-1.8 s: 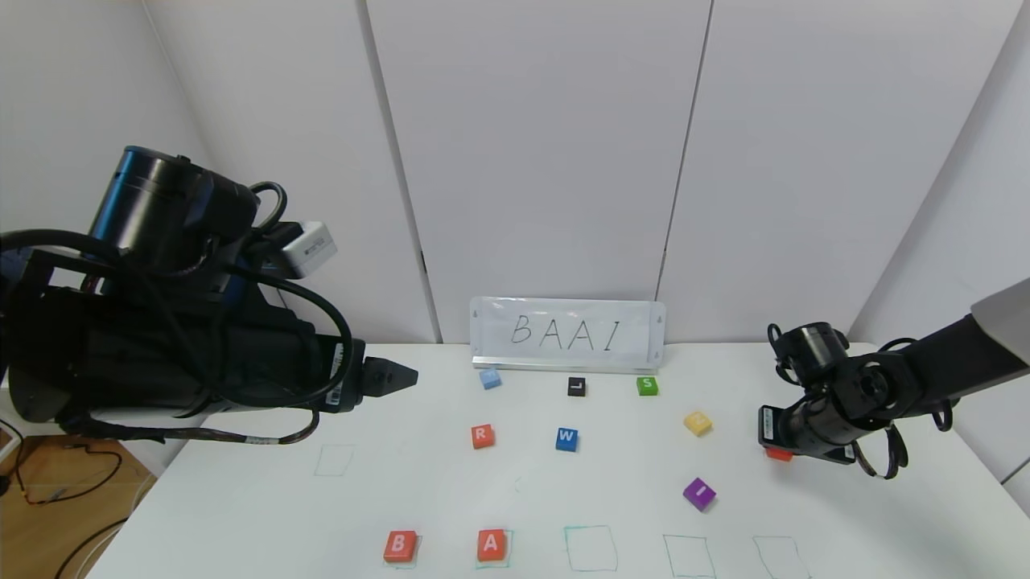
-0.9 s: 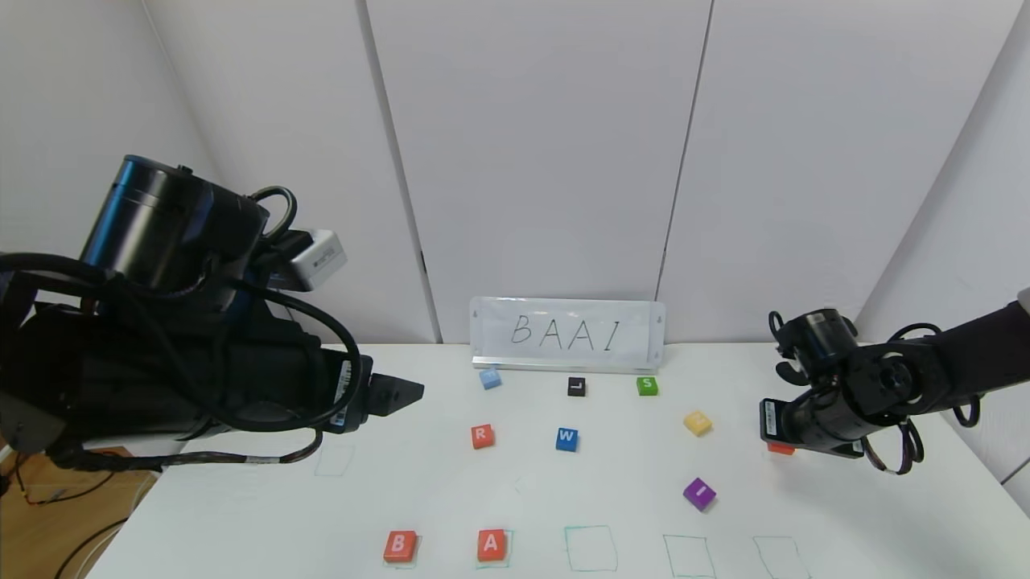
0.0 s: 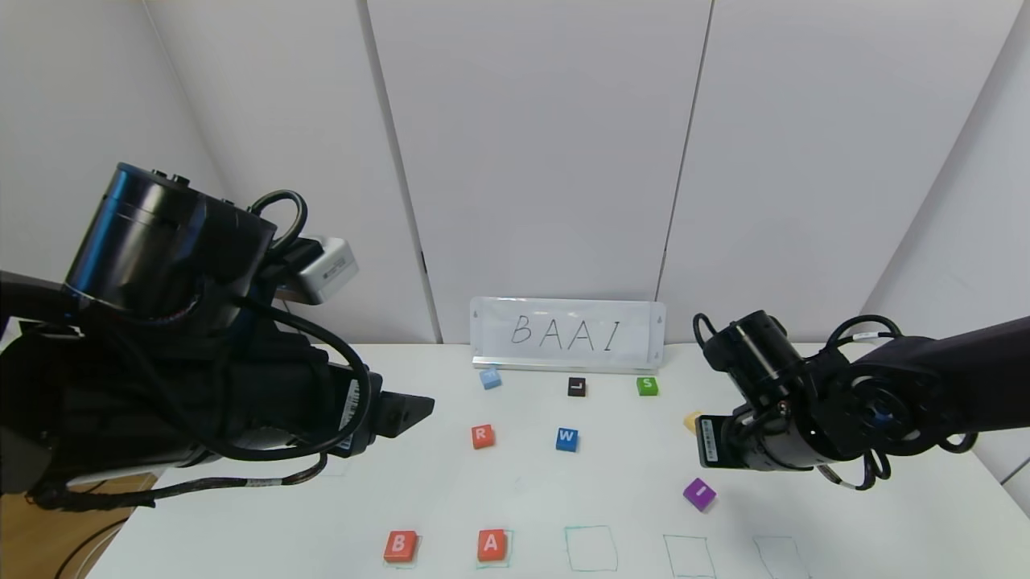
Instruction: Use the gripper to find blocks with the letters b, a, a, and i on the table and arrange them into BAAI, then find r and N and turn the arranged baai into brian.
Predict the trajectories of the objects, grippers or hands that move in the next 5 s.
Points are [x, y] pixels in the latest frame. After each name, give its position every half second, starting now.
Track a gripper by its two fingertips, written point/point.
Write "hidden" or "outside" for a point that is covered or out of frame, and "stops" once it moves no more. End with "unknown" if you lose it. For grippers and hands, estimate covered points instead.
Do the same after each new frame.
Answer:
robot's left gripper: [330, 382]/[427, 405] [326, 379]/[425, 401] [321, 374]/[421, 395] [309, 366]/[411, 387] [300, 362]/[404, 384] [303, 365]/[407, 388] stops
robot's right gripper: [714, 457]/[737, 459] [671, 473]/[695, 474] [632, 496]/[655, 497] [602, 522]/[626, 522] [588, 547]/[612, 546] [590, 558]/[613, 556] [586, 560]/[608, 558] [584, 561]/[607, 560] [581, 560]/[603, 559] [569, 563]/[613, 562] [558, 545]/[626, 545]

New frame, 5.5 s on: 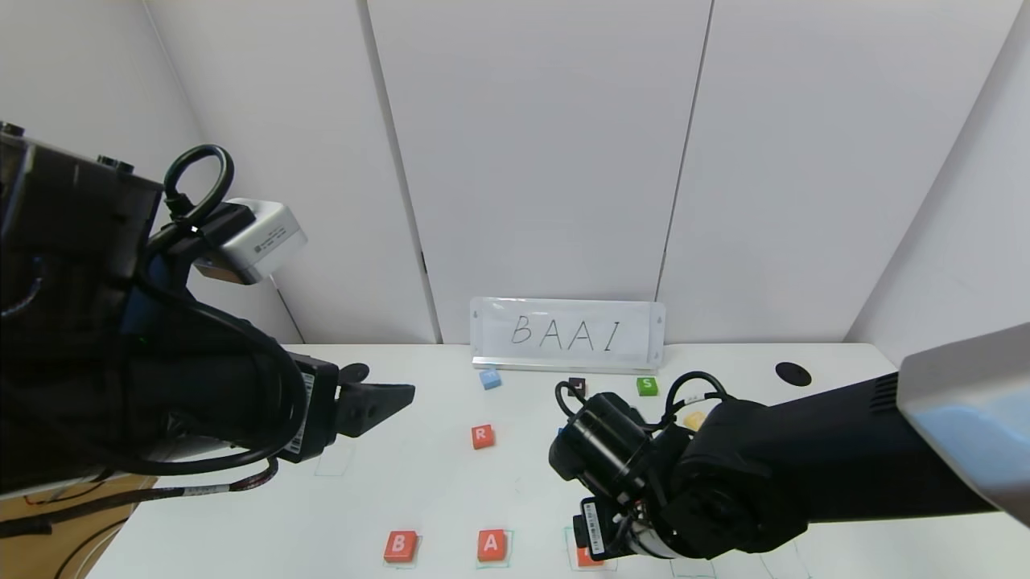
robot's left gripper: [304, 366]/[408, 392] [304, 369]/[407, 397] [302, 369]/[406, 398] [299, 368]/[402, 397] [304, 374]/[408, 407] [306, 375]/[410, 409] stops
robot's right gripper: [586, 538]/[662, 526] [635, 536]/[706, 508] [659, 525]/[719, 489] [681, 529]/[732, 487] [682, 534]/[729, 491] [680, 533]/[726, 489] [676, 525]/[721, 483] [689, 517]/[711, 496] [694, 512]/[707, 500] [699, 513]/[710, 498] [701, 525]/[705, 504]

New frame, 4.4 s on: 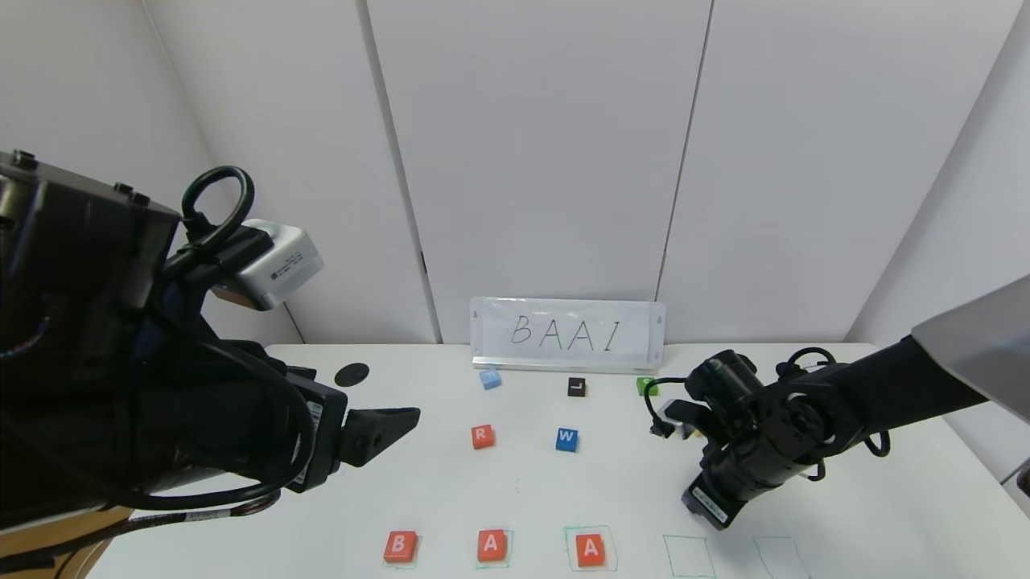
purple letter I block: hidden hidden [690, 515] [689, 531] [691, 545] [692, 555] stops
robot's left gripper: [310, 380]/[413, 415] [308, 381]/[411, 416] [308, 384]/[410, 421] [304, 385]/[406, 425] [304, 387]/[406, 426] [306, 390]/[406, 432] stops
robot's right gripper: [697, 513]/[708, 500] [700, 521]/[705, 502] [696, 537]/[695, 514] [697, 557]/[692, 531] [698, 568]/[690, 541] outside/[694, 554] outside/[696, 553] outside/[693, 555] outside/[694, 556] outside/[690, 538] outside/[699, 502]

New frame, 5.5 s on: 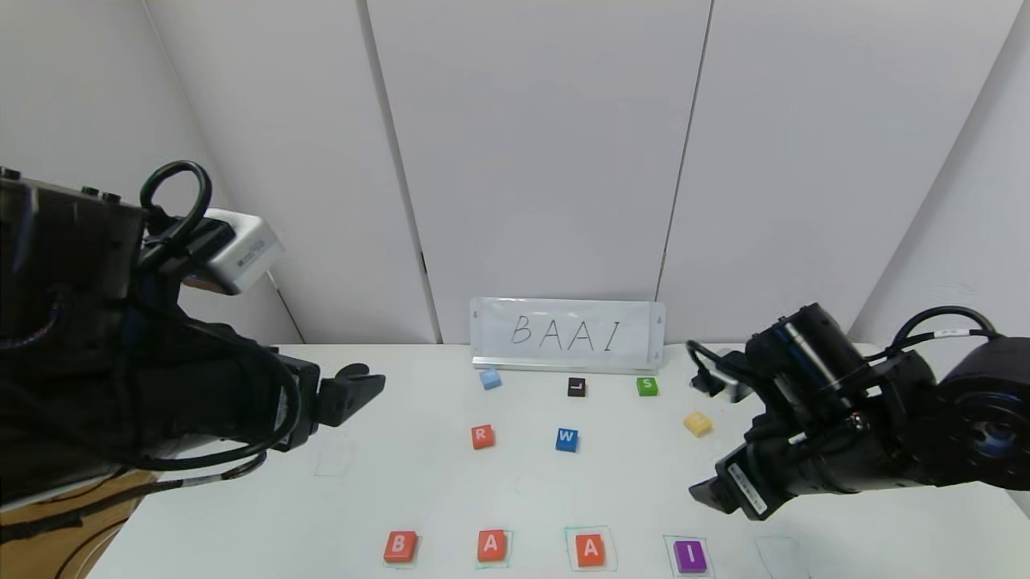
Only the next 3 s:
robot's left gripper: [261, 355]/[368, 377] [162, 342]/[276, 352] [36, 342]/[172, 363] outside outside stops
robot's right gripper: [705, 488]/[768, 449] [780, 392]/[873, 377] [998, 362]/outside outside stops

